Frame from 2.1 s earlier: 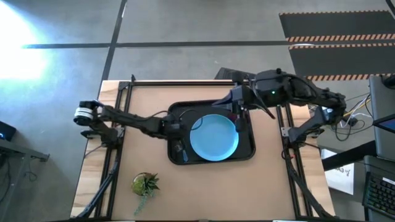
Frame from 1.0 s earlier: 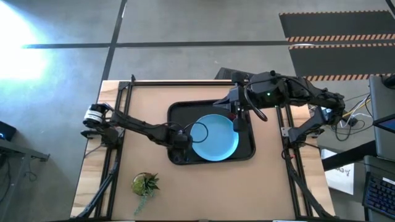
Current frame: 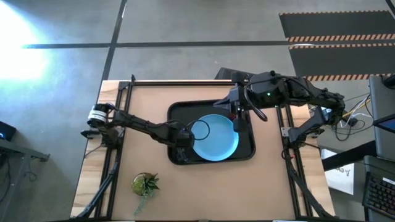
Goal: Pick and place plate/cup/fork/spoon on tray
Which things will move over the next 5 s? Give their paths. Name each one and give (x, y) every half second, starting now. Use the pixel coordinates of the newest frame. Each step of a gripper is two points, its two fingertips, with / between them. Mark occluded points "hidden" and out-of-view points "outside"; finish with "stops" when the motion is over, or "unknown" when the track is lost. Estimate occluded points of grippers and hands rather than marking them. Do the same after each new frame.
robot's left gripper: (185, 144)/(185, 144) (185, 140)/(185, 140) (181, 141)/(181, 141) (180, 141)/(180, 141) (186, 139)/(186, 139) (181, 136)/(181, 136) (176, 140)/(176, 140) (175, 142)/(175, 142) (180, 140)/(180, 140) (179, 126)/(179, 126) (167, 106)/(167, 106)
robot's right gripper: (216, 105)/(216, 105) (217, 106)/(217, 106) (217, 107)/(217, 107) (217, 107)/(217, 107) (217, 107)/(217, 107) (219, 107)/(219, 107) (219, 107)/(219, 107) (219, 106)/(219, 106) (218, 106)/(218, 106) (221, 110)/(221, 110) (239, 126)/(239, 126)

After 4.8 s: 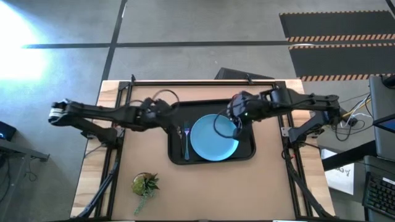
robot's left gripper: (172, 111)/(172, 111) (164, 106)/(164, 106) (163, 106)/(163, 106) (163, 106)/(163, 106) (164, 106)/(164, 106) (164, 106)/(164, 106) (164, 108)/(164, 108) (164, 108)/(164, 108) (162, 103)/(162, 103) (153, 98)/(153, 98) (154, 102)/(154, 102)
robot's right gripper: (229, 120)/(229, 120) (243, 138)/(243, 138) (246, 155)/(246, 155) (244, 154)/(244, 154) (245, 152)/(245, 152) (239, 162)/(239, 162) (242, 162)/(242, 162) (244, 158)/(244, 158) (231, 143)/(231, 143) (249, 115)/(249, 115) (248, 117)/(248, 117)

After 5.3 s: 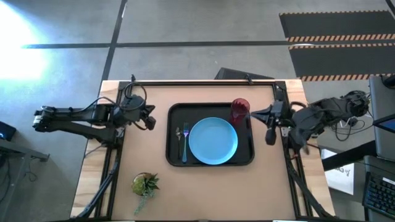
robot's left gripper: (155, 106)/(155, 106) (148, 112)/(148, 112) (148, 127)/(148, 127) (147, 137)/(147, 137) (148, 138)/(148, 138) (148, 138)/(148, 138) (149, 139)/(149, 139) (148, 140)/(148, 140) (159, 129)/(159, 129) stops
robot's right gripper: (251, 115)/(251, 115) (274, 103)/(274, 103) (275, 120)/(275, 119) (272, 130)/(272, 130) (268, 139)/(268, 139) (260, 153)/(260, 153) (263, 152)/(263, 152) (261, 145)/(261, 145) (257, 147)/(257, 147) (257, 141)/(257, 141) (265, 153)/(265, 153)

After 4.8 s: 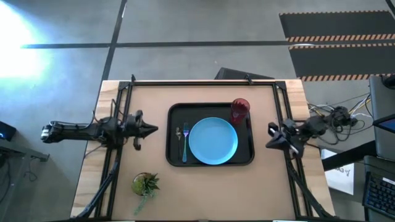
robot's right gripper: (262, 149)/(262, 149) (265, 158)/(265, 158) (256, 157)/(256, 157) (253, 159)/(253, 158) (250, 151)/(250, 151) (251, 143)/(251, 143) (251, 137)/(251, 137) (251, 130)/(251, 130) (252, 142)/(252, 142) stops

